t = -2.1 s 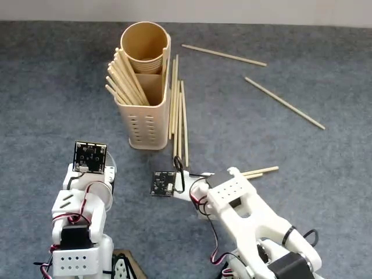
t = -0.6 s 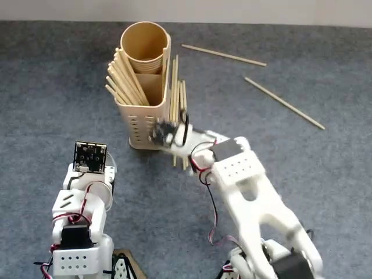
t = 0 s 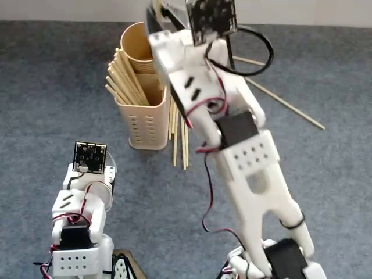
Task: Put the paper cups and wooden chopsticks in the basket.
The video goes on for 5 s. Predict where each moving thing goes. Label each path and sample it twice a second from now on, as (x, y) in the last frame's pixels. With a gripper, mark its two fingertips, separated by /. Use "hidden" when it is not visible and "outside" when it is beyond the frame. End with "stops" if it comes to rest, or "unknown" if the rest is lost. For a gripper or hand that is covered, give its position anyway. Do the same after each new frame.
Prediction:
wooden chopstick: (159, 38) (137, 43) (150, 61) (161, 86) stops
wooden chopstick: (160, 42) (138, 47) (144, 72) (145, 110) stops
wooden chopstick: (177, 123) (177, 123) (177, 123) (177, 123) (177, 123) (177, 123) (177, 123) (177, 123) (177, 123) (187, 118) (197, 97)
wooden chopstick: (183, 127) (183, 127) (183, 127) (183, 127) (183, 127) (183, 127) (183, 127) (183, 127) (181, 127) (190, 121) (200, 100)
left gripper: (100, 174)/(106, 174) (103, 175)/(109, 175) (103, 175)/(109, 175) (103, 175)/(109, 175) (98, 155)/(105, 154) (86, 104)/(95, 101) (74, 53)/(86, 49) (73, 44)/(85, 37) (12, 88)/(26, 83) (5, 85)/(18, 79) (3, 85)/(15, 78)
right gripper: (152, 7)/(161, 5) (133, 5)/(141, 2) (151, 29)/(166, 23) (209, 51)/(223, 45) (242, 98)/(258, 95) (226, 124)/(242, 119) (210, 150)/(226, 144) (201, 148)/(216, 142) (176, 138)/(183, 135) (187, 130)/(193, 127) (198, 113)/(204, 110)

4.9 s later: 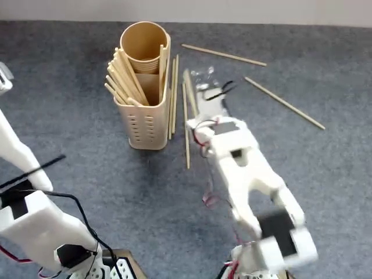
wooden chopstick: (195, 114) (209, 30) (152, 28) (127, 26) (131, 30) (130, 42) (126, 50) (127, 50) (126, 49) (127, 46) (133, 41)
wooden chopstick: (197, 116) (210, 34) (154, 31) (128, 29) (142, 30) (158, 41) (162, 51) (163, 51) (163, 49) (163, 47) (164, 45)
left gripper: (0, 83)/(12, 76) (13, 93)/(26, 87) (63, 164)/(73, 157) (77, 164)/(85, 157) (80, 164)/(88, 158) (80, 164)/(88, 158) (81, 164)/(89, 157) (84, 163)/(92, 157) stops
right gripper: (196, 123)/(202, 121) (208, 70)/(214, 67) (154, 56)/(162, 53) (128, 53)/(136, 50) (131, 55)/(146, 49) (142, 69)/(164, 60) (150, 83)/(175, 72) (148, 83)/(172, 72) (139, 80)/(163, 70) (136, 84)/(159, 75) (138, 77)/(160, 69)

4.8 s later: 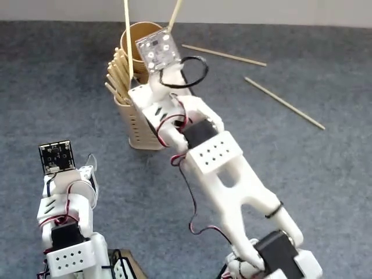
beige plastic basket: (144, 94) (152, 92) (146, 94) stops
stack of brown paper cups: (144, 48) (154, 45) (146, 47) stops
wooden chopstick: (141, 110) (146, 106) (144, 110) (144, 110) hidden hidden hidden (159, 114) stops
wooden chopstick: (129, 41) (139, 41) (137, 47) (133, 49) (132, 47) (129, 49) (130, 50) stops
wooden chopstick: (164, 45) hidden hidden (163, 87) hidden (164, 87) stops
wooden chopstick: hidden (186, 125) (186, 125) (186, 125) hidden (186, 125) (186, 125) (186, 125) (186, 125) (186, 125) (181, 113)
right gripper: (134, 78)/(157, 69) (144, 77)/(164, 69) (141, 54)/(163, 47) (150, 90)/(169, 81) (126, 80)/(145, 71) (142, 87)/(155, 81) (150, 81)/(162, 76) (157, 75)/(170, 70) (174, 111)/(187, 106) (182, 148)/(194, 143) (179, 132)/(185, 129)

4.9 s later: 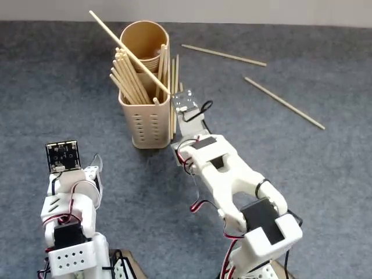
wooden chopstick: (184, 125) (171, 65) (160, 40) (153, 67) (146, 94) stops
left gripper: (90, 163)/(98, 157) (90, 163)/(98, 157) (90, 164)/(98, 157) (91, 164)/(99, 158) (91, 164)/(99, 159) (91, 164)/(99, 159) (91, 164)/(99, 159) (91, 164)/(99, 159) (92, 164)/(101, 159) (79, 90)/(92, 81) (83, 46)/(99, 33)
right gripper: (182, 144)/(188, 141) (167, 84)/(174, 82) (159, 54)/(167, 51) (160, 66)/(169, 62) (160, 79)/(171, 74) (165, 71)/(173, 67) (169, 64)/(176, 60) (176, 49)/(181, 46) (160, 53)/(166, 52) (203, 114)/(208, 112) (228, 147)/(233, 145)

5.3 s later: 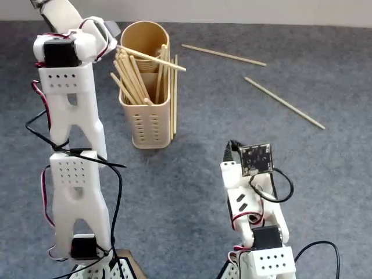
wooden chopstick: (154, 113) (146, 111) stops
wooden chopstick: (137, 53) (124, 74) (128, 79) (133, 85) (138, 90) stops
wooden chopstick: (146, 94) (137, 98) stops
wooden chopstick: (285, 103) (285, 103) (285, 103) (285, 103) (285, 103) (285, 103) (283, 104) (270, 87) (202, 32) (154, 42) (160, 60)
left gripper: (102, 48)/(117, 31) (96, 44)/(102, 41) (72, 59)/(81, 57) (48, 75)/(60, 74) (23, 90)/(38, 90) (66, 121)/(77, 119) (71, 128)/(81, 126) (71, 128)/(82, 126) (71, 129)/(82, 127) stops
right gripper: (229, 142)/(234, 141) (221, 142)/(226, 141) (231, 138)/(236, 136) (241, 134)/(247, 132) (251, 130)/(257, 127) (280, 103)/(294, 100) (275, 102)/(282, 96) (264, 79)/(270, 77) (199, 36)/(206, 33) (158, 63)/(166, 60) (171, 96)/(179, 92)

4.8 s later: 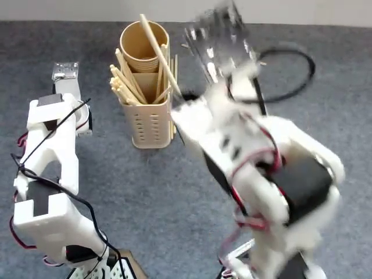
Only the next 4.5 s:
beige plastic basket: (145, 93) (145, 93) (145, 93) (145, 93) (145, 93) (145, 93) (145, 93) (145, 93) (142, 91) (132, 89)
stack of brown paper cups: (144, 47) (144, 47) (144, 47) (144, 47) (144, 47) (144, 47) (144, 47) (144, 46) (141, 45) (120, 43)
wooden chopstick: (159, 85) (159, 85) hidden hidden hidden (163, 85) (163, 86) (163, 86) (160, 84) (136, 81)
wooden chopstick: (144, 111) (144, 111) (144, 111) (144, 111) (144, 111) (144, 111) (151, 111) (150, 111) (146, 109) (129, 107)
wooden chopstick: (138, 90) (138, 90) (138, 90) (138, 90) (136, 90) (136, 90) (144, 91) (144, 91) (141, 91) (126, 88)
wooden chopstick: (164, 87) (164, 87) hidden hidden hidden (164, 87) (164, 87) (164, 86) (161, 85) (136, 83)
wooden chopstick: (137, 98) (137, 98) (137, 98) (137, 98) (136, 98) (136, 98) (139, 98) (139, 97) (137, 96) (122, 93)
wooden chopstick: (162, 58) (156, 62) (131, 28) (124, 30) (143, 65) (158, 93) (158, 93) (156, 93) (151, 93) (131, 91)
left gripper: (71, 129)/(82, 127) (76, 131)/(87, 129) (78, 131)/(88, 130) (78, 133)/(88, 131) (76, 95)/(89, 93) (83, 66)/(99, 64) (112, 71)/(125, 69) (116, 76)/(125, 74) (118, 75)/(124, 73) (99, 76)/(105, 74)
right gripper: (176, 98)/(184, 93) (164, 93)/(171, 90) (130, 35)/(137, 31) (119, 28)/(131, 24) (162, 82)/(176, 76) (202, 139)/(215, 133) (209, 182)/(221, 176) stops

